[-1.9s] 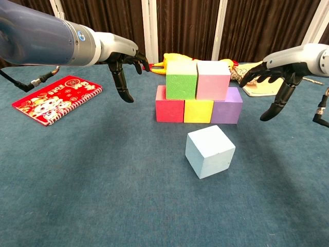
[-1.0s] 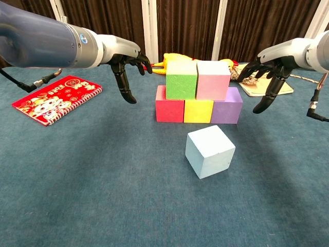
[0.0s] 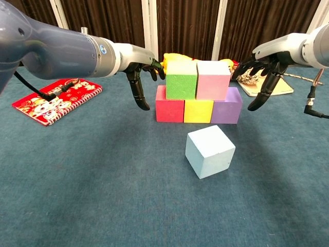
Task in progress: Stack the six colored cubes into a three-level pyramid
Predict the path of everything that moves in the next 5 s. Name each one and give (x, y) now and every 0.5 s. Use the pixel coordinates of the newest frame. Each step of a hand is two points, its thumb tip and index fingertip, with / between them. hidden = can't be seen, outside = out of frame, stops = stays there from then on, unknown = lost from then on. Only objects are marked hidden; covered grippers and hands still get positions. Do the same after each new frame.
left hand: (148, 109)/(163, 78) (151, 110)/(166, 79) (152, 110)/(167, 80) (151, 110)/(166, 80) (142, 101)/(159, 71) (117, 65)/(134, 35) (95, 31)/(111, 0) outside outside outside outside
right hand: (250, 109)/(233, 79) (248, 109)/(231, 79) (247, 109)/(230, 79) (248, 106)/(231, 76) (257, 103)/(241, 73) (288, 76)/(278, 42) (317, 41)/(314, 0) outside (328, 149)/(316, 95) (315, 166)/(272, 109) (278, 160)/(233, 107)

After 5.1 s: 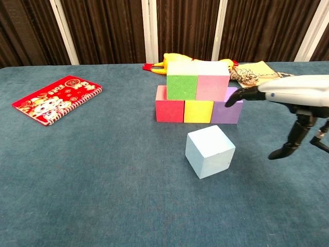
light blue cube: (210, 151) (210, 151) (210, 151) (210, 151) (210, 150) (210, 151) (212, 144) (271, 100) (299, 51) (262, 23) (217, 26)
right hand: (270, 157)/(227, 105) (218, 165)/(182, 120) (223, 158)/(192, 121) (213, 156)/(190, 128) (215, 157)/(194, 132) (215, 159)/(195, 133) (218, 151)/(198, 125) (278, 106)/(258, 78) (306, 54)/(288, 28) (262, 19)/(250, 3) (215, 20)/(207, 4)

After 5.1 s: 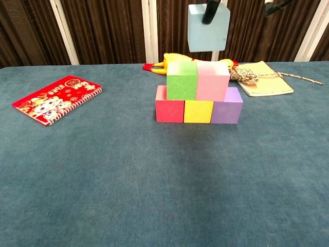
light blue cube: (208, 27) (202, 38) (200, 43) (198, 46) (198, 49) (198, 51) stops
right hand: (206, 22)/(199, 5) (199, 35)/(192, 18) (198, 40)/(191, 23) (196, 43)/(190, 26) (196, 46)/(189, 30) (196, 48)/(190, 31) (197, 49)/(191, 32) stops

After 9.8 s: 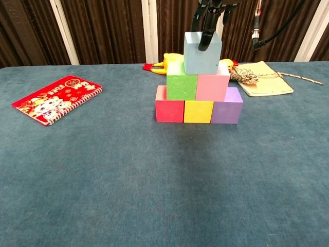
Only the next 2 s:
right hand: (202, 49)/(194, 31) (199, 27)/(188, 3) outside outside outside

